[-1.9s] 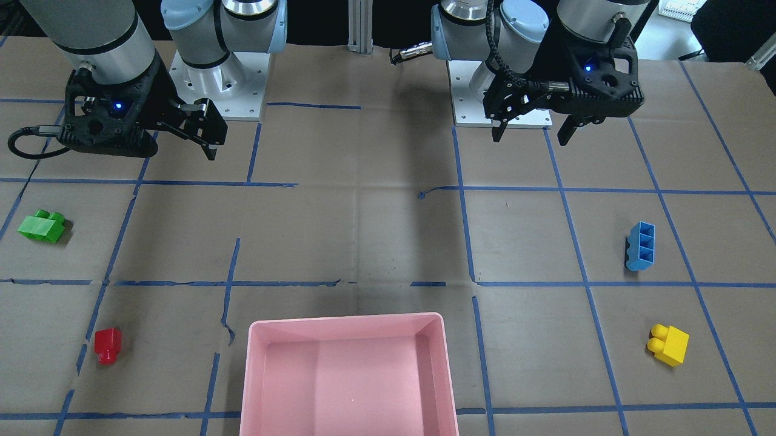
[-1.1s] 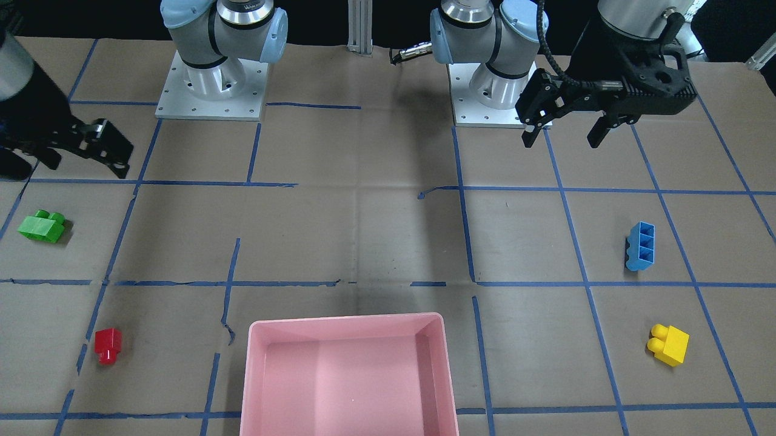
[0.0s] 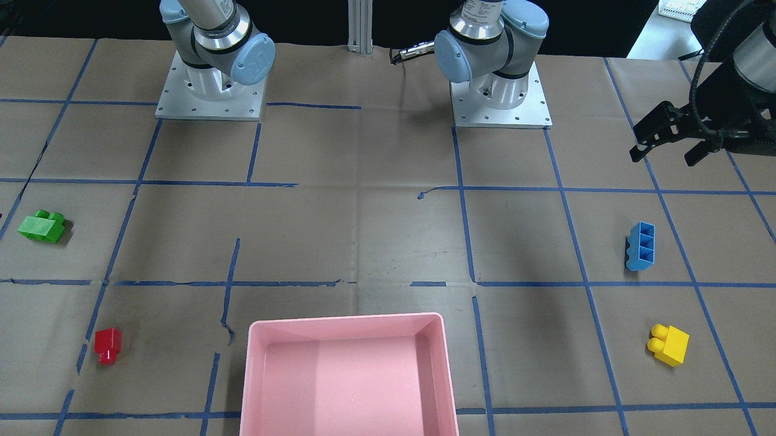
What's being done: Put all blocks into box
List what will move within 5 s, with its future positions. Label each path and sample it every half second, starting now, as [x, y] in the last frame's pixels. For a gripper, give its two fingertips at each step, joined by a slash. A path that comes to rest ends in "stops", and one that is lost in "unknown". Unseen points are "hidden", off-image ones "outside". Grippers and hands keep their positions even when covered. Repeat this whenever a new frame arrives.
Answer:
green block: [42, 226] [42, 226] [42, 226] [41, 226] [41, 226] [39, 228] [27, 245] [14, 261] [2, 278] [36, 303] [78, 324]
blue block: [640, 246] [640, 246] [640, 246] [641, 247] [641, 248] [636, 251] [581, 286] [526, 320] [471, 354] [415, 383] [369, 406]
robot's left gripper: [682, 164]/[632, 160] [698, 209]/[650, 196] [694, 253]/[650, 235] [667, 256]/[628, 239] [656, 253]/[623, 238] [645, 250]/[631, 244] [643, 259]/[628, 253] [592, 291]/[575, 287] [485, 350]/[465, 347] [414, 387]/[390, 385] [493, 382]/[437, 382]
robot's right gripper: outside [34, 234]/outside [55, 233]/[12, 229] [56, 227]/[13, 223] [62, 222]/[19, 219] [62, 222]/[30, 219] [45, 224]/[13, 222] [12, 239]/outside [20, 268]/outside [63, 295]/[21, 287] [114, 319]/[72, 309]

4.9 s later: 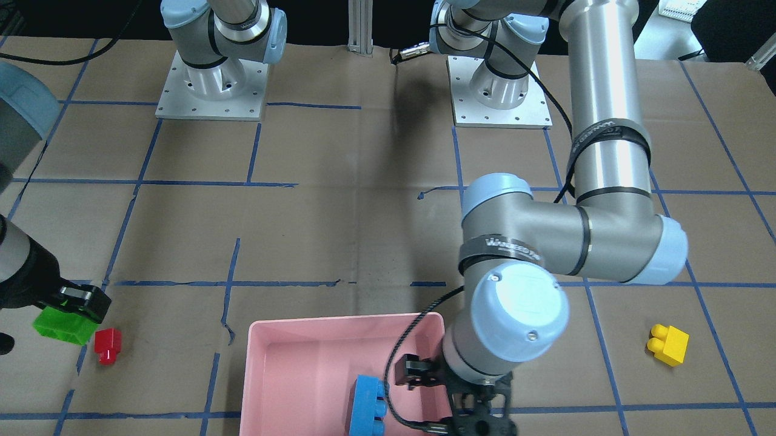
green block: [65, 323] [133, 327] [193, 340] [248, 359] [303, 379] [309, 391] [302, 402] stops
yellow block: [668, 344] [668, 344] [668, 344] [668, 344] [668, 344] [667, 344] [666, 345] [626, 349] [570, 354] [502, 362] [417, 379]
robot's left gripper: [467, 384]/[413, 382] [623, 363]/[567, 363] [697, 349]/[645, 333] [704, 356]/[657, 330] [692, 353]/[648, 328] [682, 352]/[644, 329] [674, 348]/[647, 332] [666, 343]/[638, 327] [604, 341]/[573, 332] [505, 364]/[471, 363] [421, 373]/[385, 374]
robot's right gripper: [102, 316]/[60, 307] [165, 321]/[123, 312] [237, 327]/[196, 317] [333, 328]/[295, 317] [344, 362]/[308, 354] [306, 375]/[252, 364] [218, 365]/[156, 366] [128, 349]/[68, 360] [125, 355]/[71, 375] [130, 357]/[78, 376] [131, 351]/[88, 363]

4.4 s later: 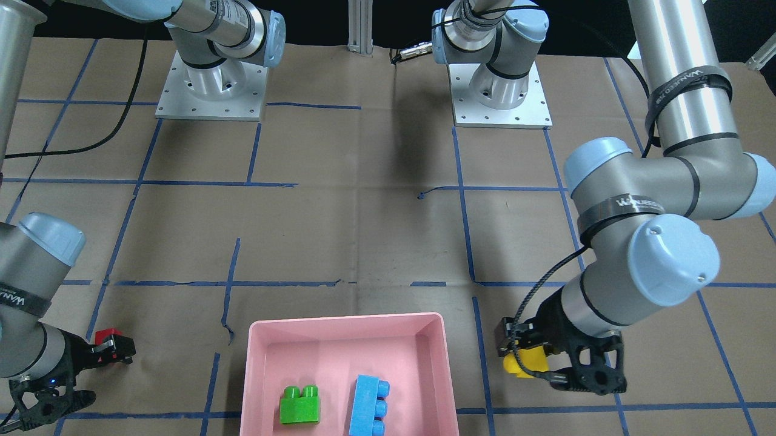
red block: [108, 345] [108, 345] [106, 345] [133, 345] [183, 346] [233, 346] hidden hidden [315, 360] stops
yellow block: [526, 357] [422, 378] stops
robot's left gripper: [531, 355]/[498, 353] [432, 374]/[396, 376] [436, 350]/[381, 351] [499, 276]/[443, 273] [532, 199]/[476, 195] [541, 180]/[482, 173] [548, 162]/[489, 156] [552, 156]/[493, 151] stops
robot's right gripper: [129, 358]/[78, 378] [131, 351]/[84, 365] [125, 351]/[95, 359] [112, 354]/[93, 358] [114, 363]/[92, 368] [218, 359]/[195, 360] [304, 373]/[284, 372] [323, 383]/[294, 380] [325, 362]/[268, 357] [261, 283]/[198, 283] [229, 180]/[167, 179]

